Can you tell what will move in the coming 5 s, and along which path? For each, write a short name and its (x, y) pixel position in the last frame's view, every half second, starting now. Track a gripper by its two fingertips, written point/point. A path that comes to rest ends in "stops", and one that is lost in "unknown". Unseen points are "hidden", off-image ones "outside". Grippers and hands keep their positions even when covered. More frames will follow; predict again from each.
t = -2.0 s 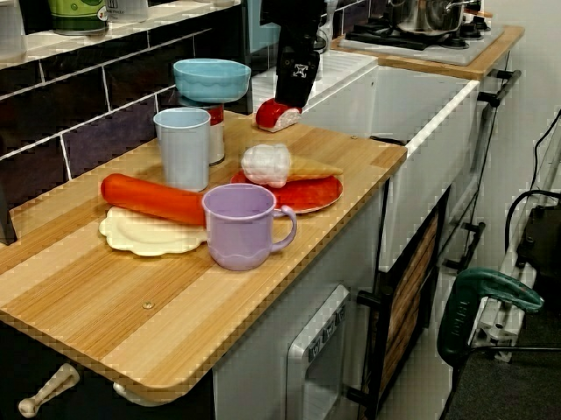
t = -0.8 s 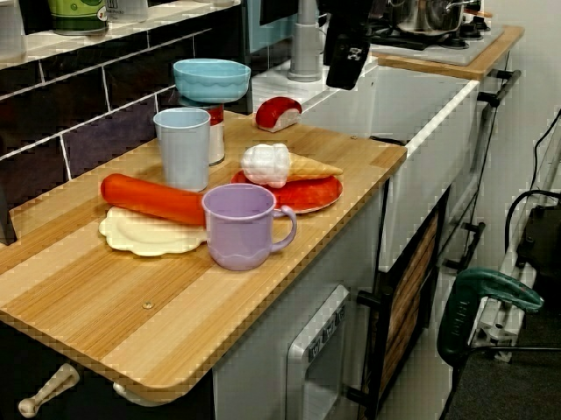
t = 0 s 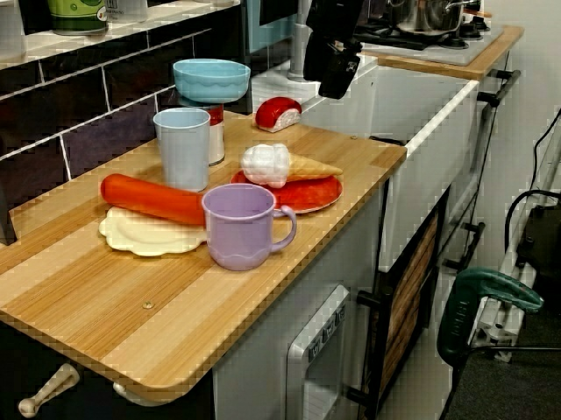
red and white toy sushi: (279, 115) (279, 115) (279, 115) (279, 115) (279, 115) (279, 115) (279, 115) (281, 116) (284, 118) (284, 109) (281, 94)
black robot gripper: (330, 96)/(315, 79) (309, 82)/(289, 67) (301, 83)/(279, 69) (297, 89)/(273, 73) (295, 96)/(270, 80) (296, 106)/(270, 90) (297, 116)/(270, 100) (297, 124)/(273, 107) (296, 132)/(275, 115) (293, 126)/(275, 110) (289, 111)/(274, 95)

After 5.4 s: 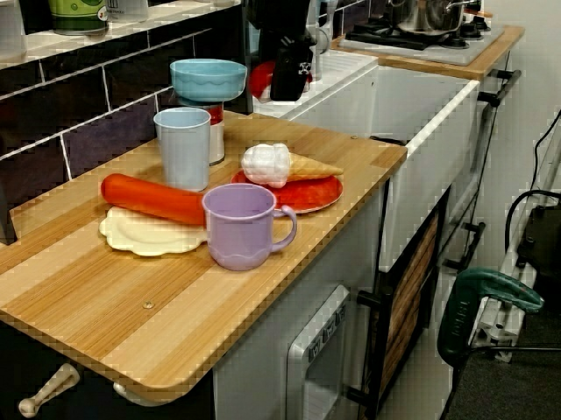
red and white toy sushi: (280, 82) (290, 76) (297, 81) (298, 103) (299, 125) (297, 141) (296, 156) (295, 166) (293, 172) (292, 177) (292, 181)
black robot gripper: (285, 100)/(273, 84) (295, 95)/(284, 79) (301, 102)/(290, 84) (302, 126)/(291, 106) (303, 150)/(291, 128) (301, 164)/(290, 142) (298, 178)/(289, 157) (297, 187)/(288, 165) (296, 192)/(287, 170) (296, 193)/(286, 170) (297, 178)/(287, 152)

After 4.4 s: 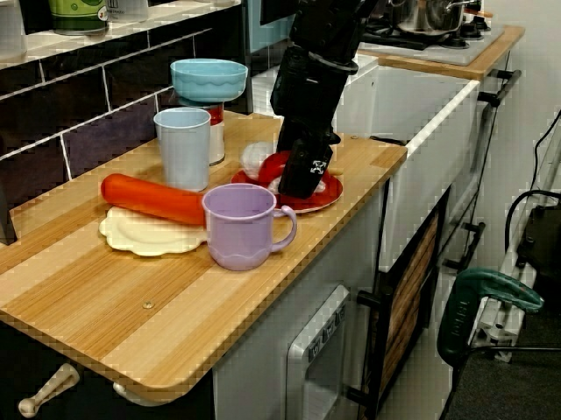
red and white toy sushi: (292, 176) (292, 181) (292, 185) stops
toy ice cream cone: (282, 163) (283, 162) (284, 162) (286, 162) (286, 162) (286, 162) (284, 161) (283, 161) (269, 160) (254, 160) (255, 162)
black robot gripper: (295, 196)/(286, 173) (297, 181)/(287, 156) (299, 165)/(288, 138) (300, 150)/(289, 121) (298, 149)/(287, 120) (296, 153)/(284, 126) (297, 162)/(285, 140) (298, 171)/(286, 153) (296, 171)/(289, 157) (295, 167)/(292, 155) (295, 159)/(291, 142)

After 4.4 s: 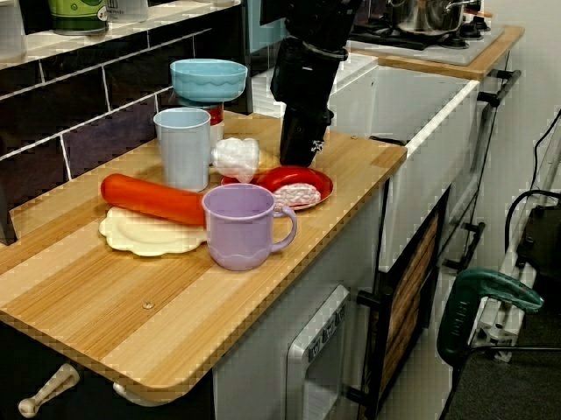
black robot gripper: (295, 168)/(292, 157) (295, 161)/(291, 145) (295, 153)/(290, 132) (295, 146)/(289, 120) (277, 146)/(272, 119) (256, 155)/(253, 128) (247, 165)/(243, 138) (250, 171)/(244, 143) (248, 178)/(242, 151) (246, 183)/(239, 159) (246, 185)/(240, 163)

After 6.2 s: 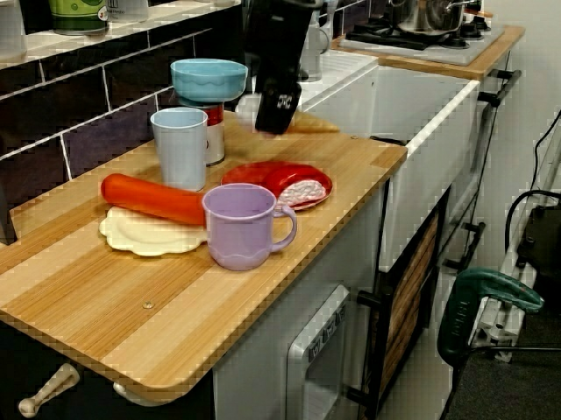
toy ice cream cone: (280, 118) (297, 122) (315, 126) (329, 130) (326, 137) (322, 143) stops
black robot gripper: (271, 133)/(266, 114) (288, 136)/(283, 117) (305, 139)/(301, 121) (319, 142)/(315, 124) (317, 145)/(313, 125) (315, 147)/(310, 126) (316, 149)/(311, 125) (319, 151)/(313, 123) (321, 152)/(317, 126) (325, 151)/(324, 135) (327, 159)/(327, 145)

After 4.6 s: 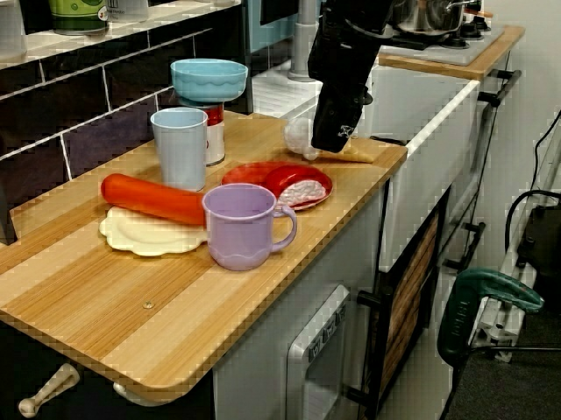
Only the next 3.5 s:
toy ice cream cone: (322, 144) (322, 144) (324, 142) (328, 136) (333, 130) (335, 128) (337, 125) (326, 127)
black robot gripper: (326, 150)/(325, 136) (327, 161)/(327, 147) (326, 166)/(326, 151) (321, 159)/(322, 146) (316, 153)/(317, 141) (322, 152)/(322, 140) (327, 150)/(328, 139) (322, 148)/(322, 136)

